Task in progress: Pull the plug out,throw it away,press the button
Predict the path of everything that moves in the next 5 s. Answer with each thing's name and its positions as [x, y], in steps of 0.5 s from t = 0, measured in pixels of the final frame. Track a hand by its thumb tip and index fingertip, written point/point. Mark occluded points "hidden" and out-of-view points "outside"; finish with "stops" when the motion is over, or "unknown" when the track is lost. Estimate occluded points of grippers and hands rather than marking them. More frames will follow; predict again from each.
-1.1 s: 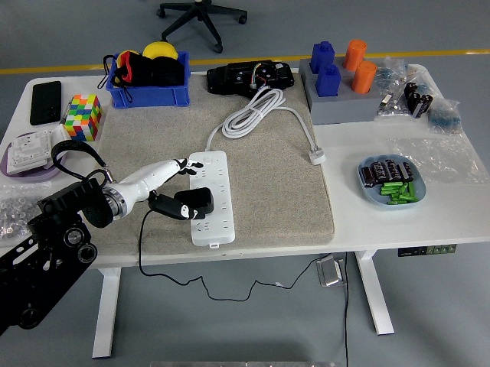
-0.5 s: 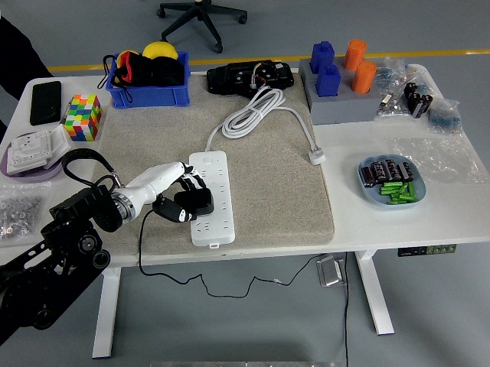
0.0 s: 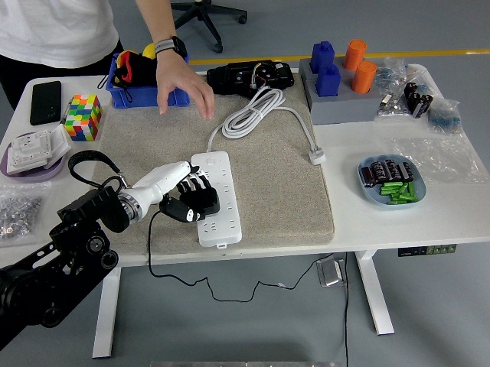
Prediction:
black power adapter plug: [200, 201] [188, 194] [149, 174] [142, 181] [138, 186] [137, 187] [137, 187] hidden hidden hidden [137, 187]
white and black robot hand: [204, 217]/[210, 188] [193, 208]/[198, 179] [156, 187]/[156, 159] [152, 191]/[152, 160] [164, 182]/[166, 132] [192, 169]/[199, 138] [197, 161]/[205, 153] [202, 160]/[210, 158] [201, 161]/[210, 158] [199, 162]/[210, 160] [200, 141]/[210, 137]
human hand with watch and ring on the right: [162, 112]/[205, 117] [188, 159]/[230, 166] [187, 160]/[231, 166] [189, 155]/[231, 161] [199, 151]/[232, 161] stops
human hand on the left: outside outside [17, 20]/[8, 25] [25, 18]/[17, 23] [26, 20]/[18, 25] [32, 26]/[26, 31] [39, 27]/[36, 35] stops

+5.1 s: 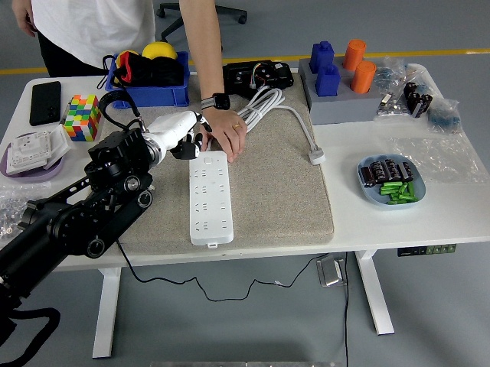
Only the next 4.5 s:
white and black robot hand: [200, 135]/[211, 131] [161, 123]/[169, 104] [145, 147]/[122, 116] [136, 154]/[116, 115] [136, 158]/[118, 118] [134, 152]/[116, 114] [128, 146]/[110, 108] [126, 146]/[108, 109] stops
human hand with watch and ring on the right: [201, 150]/[231, 161] [151, 73]/[171, 80] outside outside outside outside outside outside outside outside

